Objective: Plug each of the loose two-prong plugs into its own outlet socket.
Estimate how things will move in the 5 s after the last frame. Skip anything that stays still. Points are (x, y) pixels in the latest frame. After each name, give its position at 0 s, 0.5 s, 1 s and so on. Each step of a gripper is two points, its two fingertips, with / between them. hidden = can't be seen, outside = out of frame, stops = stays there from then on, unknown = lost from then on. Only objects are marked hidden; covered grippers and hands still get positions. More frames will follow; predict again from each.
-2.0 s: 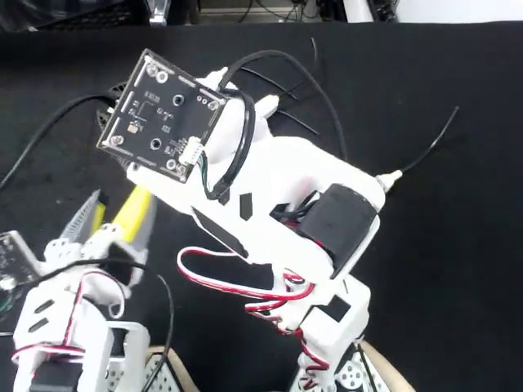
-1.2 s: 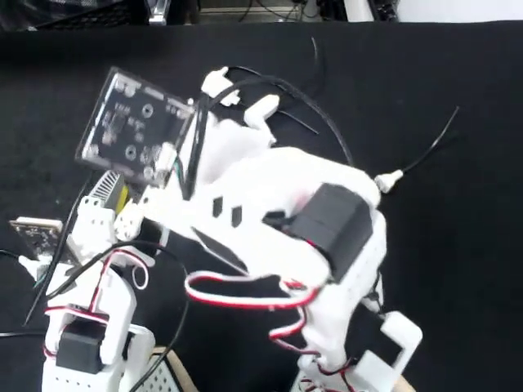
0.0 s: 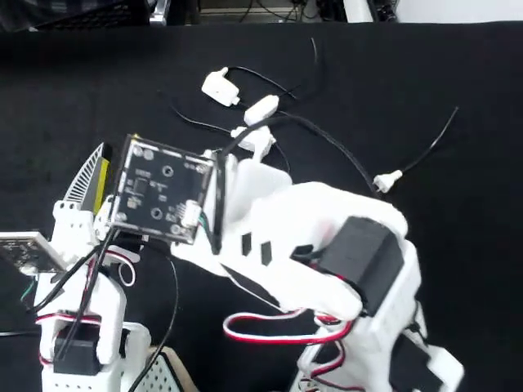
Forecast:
white outlet socket with black cord: (135, 170) (127, 168) (101, 164) (114, 166) (188, 201) (207, 251) (227, 257) (240, 255) stops
left gripper: (104, 143)/(136, 135) (108, 153)/(139, 150) (91, 155)/(124, 150) (104, 156)/(138, 150) (176, 192)/(206, 198) (193, 242)/(219, 257) (195, 248)/(225, 270) (117, 246)/(146, 261) (71, 254)/(97, 261) (69, 260)/(94, 266) (69, 260)/(94, 266)
right gripper: (125, 181)/(143, 154) (118, 185)/(145, 149) (138, 203)/(167, 167) (210, 202)/(236, 178) (281, 183)/(306, 161) (311, 215)/(338, 181) (311, 215)/(338, 181) (270, 231)/(296, 200) (233, 256)/(262, 229) (223, 265)/(255, 242) (222, 261)/(256, 242)

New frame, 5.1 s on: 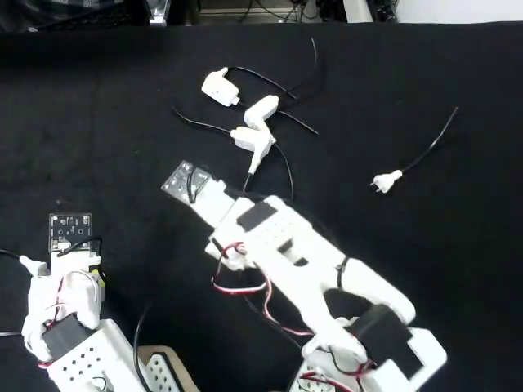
white outlet socket with black cord: (240, 255) (240, 255) (246, 258) (252, 270) (253, 279) (253, 280) (247, 276) (237, 266) stops
right gripper: (222, 260)/(256, 242) (223, 258)/(258, 243) (230, 259)/(261, 247) (233, 261)/(263, 250) (231, 256)/(262, 244) (237, 273)/(267, 260) (248, 274)/(275, 262) (262, 257)/(285, 247) (241, 252)/(266, 241) (241, 261)/(262, 251) (255, 251)/(272, 242)

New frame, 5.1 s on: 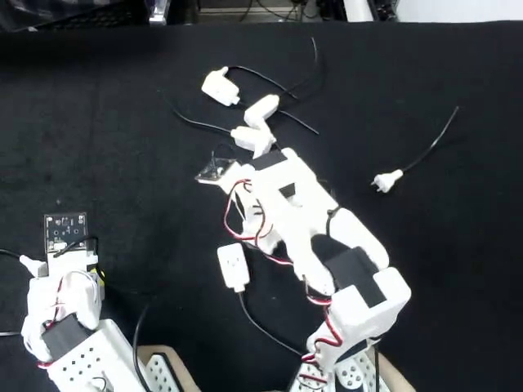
white outlet socket with black cord: (234, 266) (234, 266) (227, 270) (217, 277) (215, 278) (210, 280) (206, 281) (203, 283) (200, 286) (212, 294) (214, 295)
left gripper: (67, 260)/(93, 266) (67, 260)/(93, 266) (67, 260)/(93, 266) (64, 261)/(91, 267) (60, 263)/(86, 268) (60, 263)/(86, 268) (59, 263)/(85, 268) (45, 274)/(69, 271) (26, 286)/(46, 276) stops
right gripper: (257, 249)/(274, 241) (240, 250)/(257, 242) (246, 257)/(262, 248) (242, 259)/(259, 250) (217, 271)/(236, 258) (212, 270)/(232, 256) (207, 269)/(228, 254) (188, 284)/(216, 265) (180, 301)/(206, 274) (192, 294)/(218, 273) (192, 289)/(218, 270)

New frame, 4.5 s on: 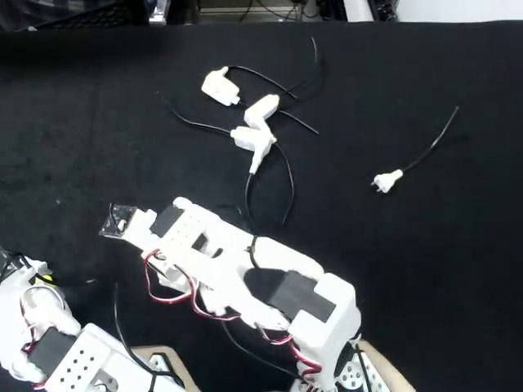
white outlet socket with black cord: (212, 294) (214, 295) (213, 297) (194, 310) (188, 303) (232, 230) (232, 211) (219, 209) (217, 213) (218, 219) (219, 224)
left gripper: (26, 286)/(46, 276) (28, 283)/(49, 274) (29, 282)/(51, 272) (29, 282)/(52, 272) (29, 282)/(52, 272) stops
right gripper: (192, 294)/(218, 273) (192, 289)/(218, 270) (195, 297)/(220, 278) (182, 318)/(203, 296) (177, 312)/(197, 289) (220, 240)/(241, 218) (219, 221)/(240, 199) (207, 219)/(227, 197) (204, 224)/(225, 200) (204, 231)/(226, 204) (203, 237)/(226, 208)

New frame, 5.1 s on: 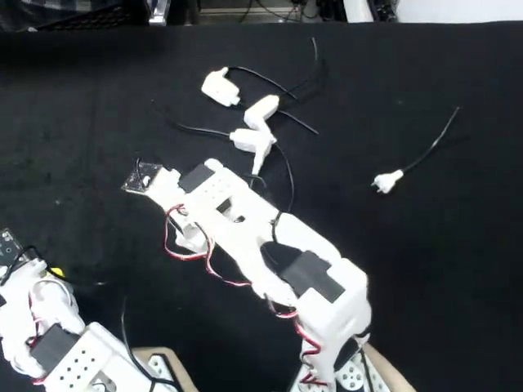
white two-prong plug with black cord: hidden hidden hidden hidden hidden (35, 270) (36, 272) (38, 274) (39, 275) (38, 277) (33, 283)
left gripper: (32, 279)/(56, 269) (34, 279)/(59, 270) (37, 279)/(61, 271) (32, 281)/(56, 265) (22, 286)/(49, 251) (25, 292)/(50, 252) (26, 291)/(46, 257) (29, 290)/(56, 257) (33, 287)/(55, 263) (34, 287)/(52, 268) (30, 291)/(45, 275)
right gripper: (203, 238)/(226, 209) (265, 235)/(292, 215) (327, 231)/(358, 221) (337, 234)/(369, 226) stops

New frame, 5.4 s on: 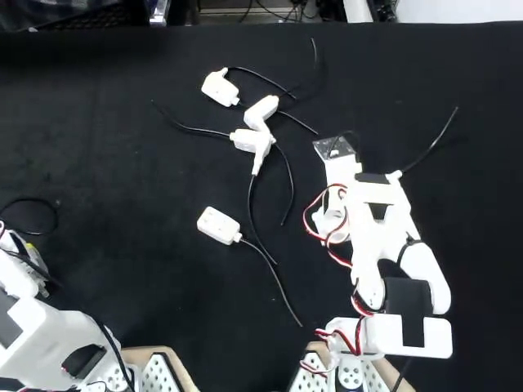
white two-prong plug with black cord: (32, 283) (32, 283) (30, 285) (27, 286) hidden (91, 178) (174, 163) (164, 171) (88, 136) (188, 154) (208, 163)
left gripper: (29, 292)/(44, 276) (29, 292)/(44, 276) (28, 293)/(45, 276) (25, 288)/(41, 272) (36, 242)/(56, 229) (86, 187)/(110, 181) (168, 169)/(193, 167) (153, 160)/(181, 163) (78, 129)/(110, 122) (178, 151)/(209, 147) (209, 159)/(226, 154)
right gripper: (337, 234)/(369, 226) (337, 234)/(369, 226) (337, 234)/(369, 226) (337, 234)/(369, 226) (337, 234)/(369, 226) (337, 234)/(369, 226) (337, 234)/(369, 226) (338, 234)/(370, 225) (331, 222)/(363, 214) (298, 198)/(331, 189) (293, 192)/(325, 183)

